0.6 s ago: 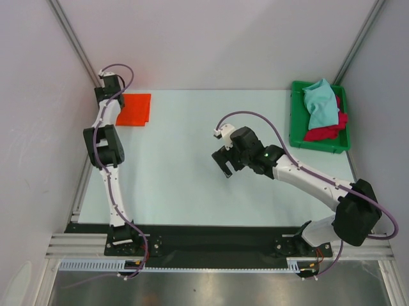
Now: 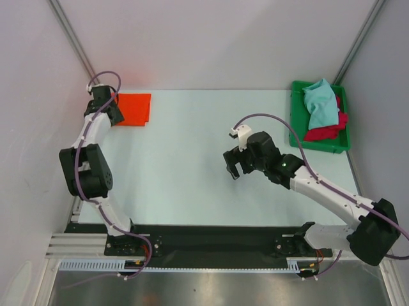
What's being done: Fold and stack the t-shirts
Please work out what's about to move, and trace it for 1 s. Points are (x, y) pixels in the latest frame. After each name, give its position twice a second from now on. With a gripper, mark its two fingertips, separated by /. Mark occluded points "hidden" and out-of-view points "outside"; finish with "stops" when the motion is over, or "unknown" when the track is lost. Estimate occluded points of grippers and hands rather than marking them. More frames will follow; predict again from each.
robot's left gripper: (109, 124)/(118, 120) (155, 161)/(163, 155) (182, 183)/(183, 180)
robot's right gripper: (228, 168)/(246, 156) (248, 176)/(265, 176) (253, 182)/(261, 190)

